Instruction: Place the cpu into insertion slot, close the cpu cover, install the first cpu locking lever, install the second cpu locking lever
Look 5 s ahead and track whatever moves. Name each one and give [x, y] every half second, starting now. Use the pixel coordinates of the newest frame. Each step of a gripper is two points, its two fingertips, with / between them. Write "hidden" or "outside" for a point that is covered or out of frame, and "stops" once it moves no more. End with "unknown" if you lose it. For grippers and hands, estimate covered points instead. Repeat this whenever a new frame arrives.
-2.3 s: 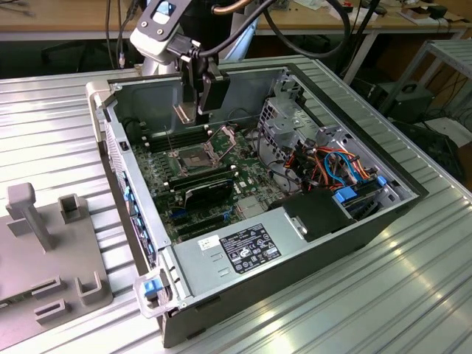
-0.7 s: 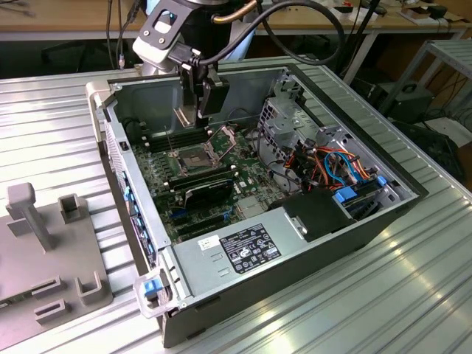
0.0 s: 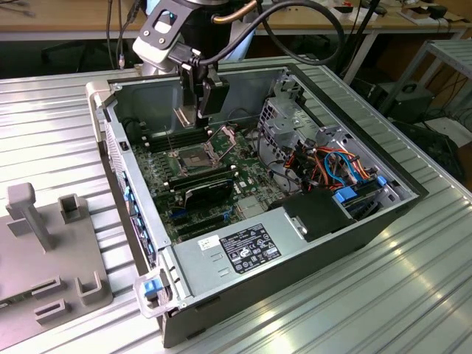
silver cpu chip: [191, 116] [191, 116] [192, 117] [192, 120] [192, 123] [192, 126] stops
gripper: [201, 127]/[191, 109] [202, 126]/[191, 108] [202, 126]/[191, 108] [203, 128]/[192, 110] [203, 131]/[193, 114] [202, 136]/[192, 119] stops

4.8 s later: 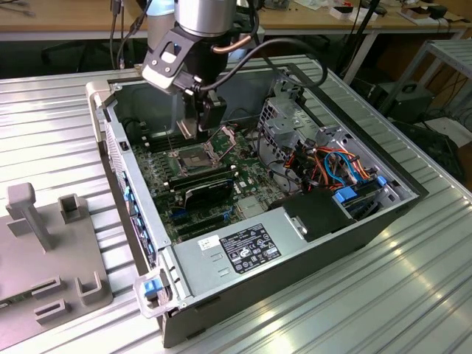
silver cpu chip: [192, 128] [194, 130] [195, 131] [195, 132] [195, 133] [195, 135] [195, 136] [195, 137] [195, 138] [195, 140] [194, 143]
gripper: [202, 137]/[192, 120] [203, 138]/[193, 122] [204, 139]/[194, 123] [203, 139]/[194, 123] [203, 141]/[194, 126] [203, 143]/[194, 128] [203, 144]/[194, 129] [203, 145]/[194, 130] [203, 145]/[194, 130] [202, 147]/[194, 132] [202, 151]/[193, 136]

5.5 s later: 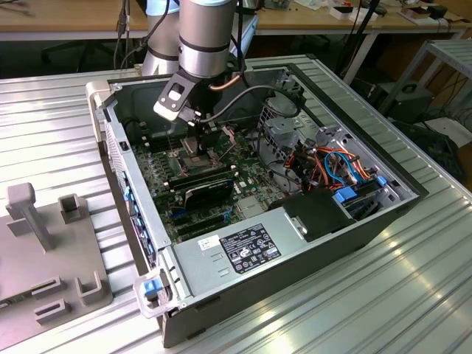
silver cpu chip: [194, 145] [194, 145] [194, 146] [194, 148] [194, 150] [194, 152] [194, 155] stops
gripper: [202, 152]/[193, 137] [202, 152]/[193, 137] [202, 152]/[193, 137] [201, 154]/[193, 139] [201, 157]/[193, 142] [201, 159]/[193, 145] [201, 161]/[192, 146] stops

